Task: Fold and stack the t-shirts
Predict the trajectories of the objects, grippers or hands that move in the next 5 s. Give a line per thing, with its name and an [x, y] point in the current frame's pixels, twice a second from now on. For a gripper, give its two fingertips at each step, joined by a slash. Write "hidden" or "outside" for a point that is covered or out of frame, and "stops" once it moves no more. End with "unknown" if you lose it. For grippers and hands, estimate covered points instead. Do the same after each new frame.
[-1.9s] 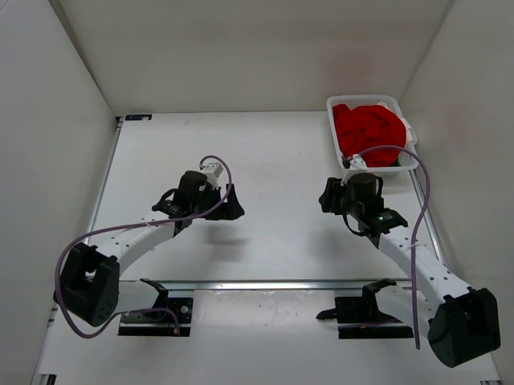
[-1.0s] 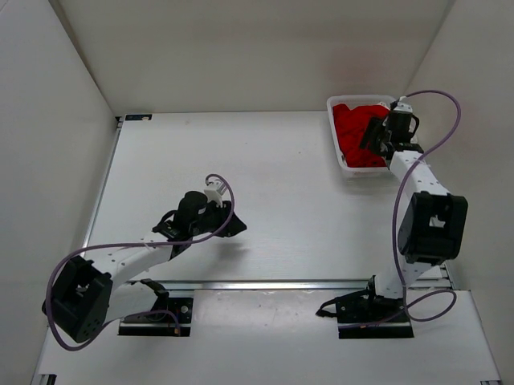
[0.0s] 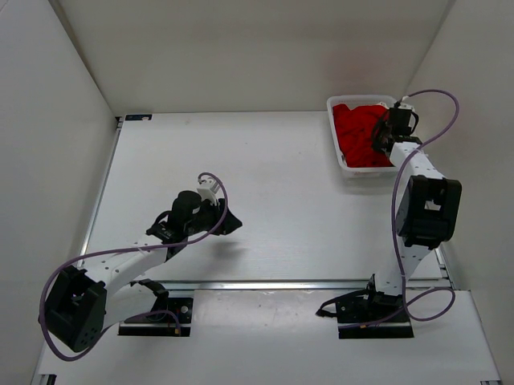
red t-shirt: [368, 135] [352, 133] [306, 129] [293, 169] [281, 208] [272, 232] [268, 221] [248, 152] [252, 174] [253, 190] [245, 187]
robot's left gripper: [235, 221]/[241, 223] [235, 204]/[243, 205] [206, 185]/[215, 183] [226, 223]/[235, 222] [223, 240]/[235, 241] [236, 243]/[236, 243] [234, 215]/[234, 215] [192, 161]/[192, 161] [189, 185]/[189, 185] [185, 182]/[187, 181] [187, 185]/[192, 183]
robot's right gripper: [378, 146]/[380, 147] [372, 91]/[374, 92] [336, 62]/[338, 61] [313, 139]/[323, 144] [294, 200]/[308, 199] [280, 200]/[293, 197] [280, 164]/[282, 163] [305, 103]/[307, 102] [312, 132]/[313, 132] [291, 111]/[295, 111] [274, 160]/[276, 160]

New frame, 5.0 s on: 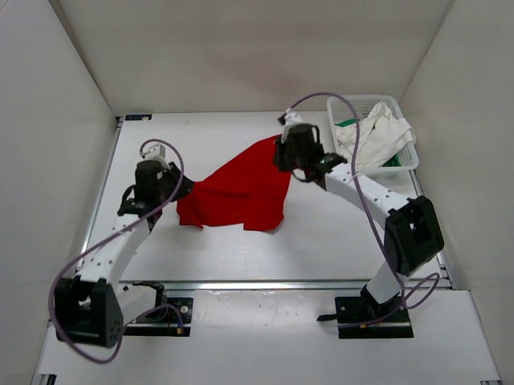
red t-shirt: [244, 187] [245, 184] [246, 183] [246, 183] [245, 183] [245, 183] [246, 182] [250, 172] [256, 152] [254, 178] [231, 120]
robot's left gripper: [188, 185]/[192, 183] [192, 228]/[201, 224] [196, 223]/[201, 219] [196, 224]/[198, 222] [194, 216]/[194, 216] [192, 220]/[192, 220] [194, 219]/[194, 219] [199, 173]/[199, 173] [139, 95]/[139, 95] [150, 119]/[150, 119] [147, 81]/[147, 81]
robot's right gripper: [274, 161]/[275, 160] [261, 208]/[265, 207] [254, 216]/[258, 214] [253, 220]/[258, 218] [245, 224]/[253, 220] [244, 227]/[252, 222] [247, 222]/[249, 220] [261, 185]/[263, 184] [335, 72]/[338, 71] [334, 59]/[337, 59] [310, 53]/[312, 53]

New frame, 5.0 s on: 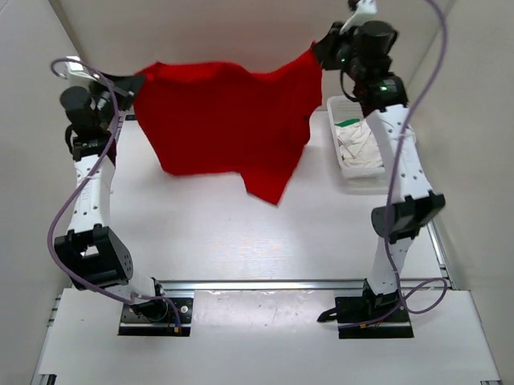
red t-shirt: [231, 120] [236, 127] [242, 170] [241, 172] [241, 173] [241, 173] [242, 175] [243, 176] [243, 176] [247, 181] [249, 186]
robot's left gripper: [143, 76]/[143, 76] [148, 136]/[148, 136] [151, 205]/[160, 190] [153, 225]/[160, 217] [148, 235]/[152, 227] [151, 226]/[151, 226] [150, 218]/[150, 218] [157, 213]/[157, 213] [161, 211]/[161, 211] [154, 195]/[154, 195] [159, 200]/[159, 200]
robot's right gripper: [313, 46]/[315, 46] [309, 133]/[311, 133] [304, 223]/[306, 224] [308, 230]/[310, 230] [305, 233]/[306, 233] [304, 233]/[306, 233] [308, 236]/[316, 237] [303, 250]/[313, 252] [307, 249]/[308, 249] [313, 237]/[314, 237] [328, 223]/[329, 224]

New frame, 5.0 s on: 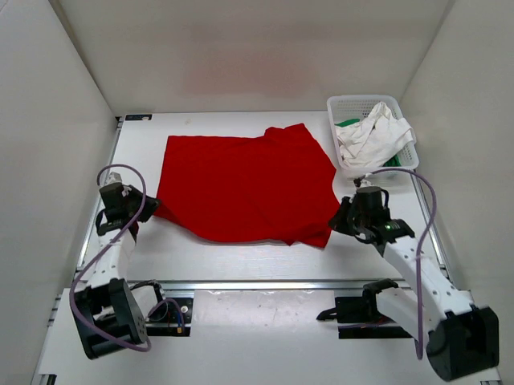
red t-shirt: [249, 186] [248, 178] [247, 174] [247, 173] [247, 172] [247, 172] [247, 172] [247, 172] [247, 176] [248, 190] [249, 195]
robot's left gripper: [159, 200]/[159, 200] [160, 192]/[160, 192] [159, 185]/[159, 185] [156, 184]/[156, 184] [149, 184]/[152, 178] [152, 210]/[154, 206] [154, 212]/[156, 207] [156, 204]/[156, 204] [151, 208]/[151, 208] [148, 227]/[148, 227] [144, 231]/[149, 224]
robot's right gripper: [327, 223]/[329, 224] [320, 181]/[321, 181] [317, 167]/[319, 167] [317, 164]/[318, 164] [313, 159]/[319, 161] [306, 170]/[308, 170] [323, 203]/[332, 207] [330, 212]/[334, 214] [336, 213]/[338, 213] [339, 233]/[341, 234] [338, 230]/[347, 235]

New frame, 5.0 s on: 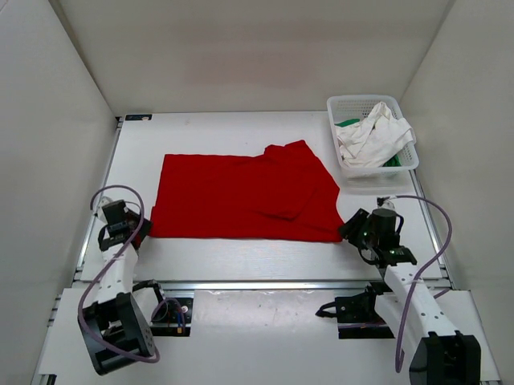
robot's left gripper: [146, 227]/[149, 222] [216, 218]/[219, 217] [213, 224]/[216, 223] [213, 223]/[216, 222] [224, 223]/[227, 222] [227, 222]/[230, 221] [227, 224]/[230, 224] [231, 229]/[233, 229] [224, 227]/[228, 226] [223, 209]/[226, 208] [225, 213]/[228, 212]
robot's right gripper: [338, 228]/[345, 232] [297, 212]/[304, 213] [291, 213]/[297, 215] [279, 194]/[282, 195] [281, 189]/[283, 189] [274, 202]/[275, 202] [271, 193]/[275, 194] [281, 224]/[282, 224] [287, 208]/[292, 208] [302, 141]/[310, 142] [295, 146]/[303, 148]

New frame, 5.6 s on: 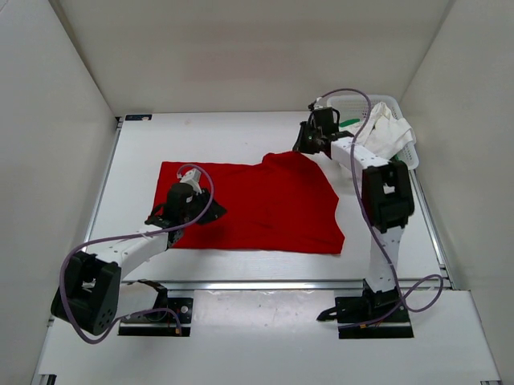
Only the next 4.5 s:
robot's left gripper: [222, 211]/[226, 210] [219, 207]/[223, 206] [217, 201]/[221, 200] [219, 201]/[222, 200] [218, 200]/[222, 199] [214, 193]/[217, 191] [170, 159]/[176, 154] [158, 167]/[167, 163] [158, 162]/[165, 159] [162, 164]/[163, 164]
robot's right gripper: [293, 149]/[294, 149] [297, 170]/[303, 171] [298, 163]/[304, 164] [298, 169]/[305, 171] [300, 163]/[306, 165] [300, 159]/[302, 160] [296, 146]/[297, 146] stops

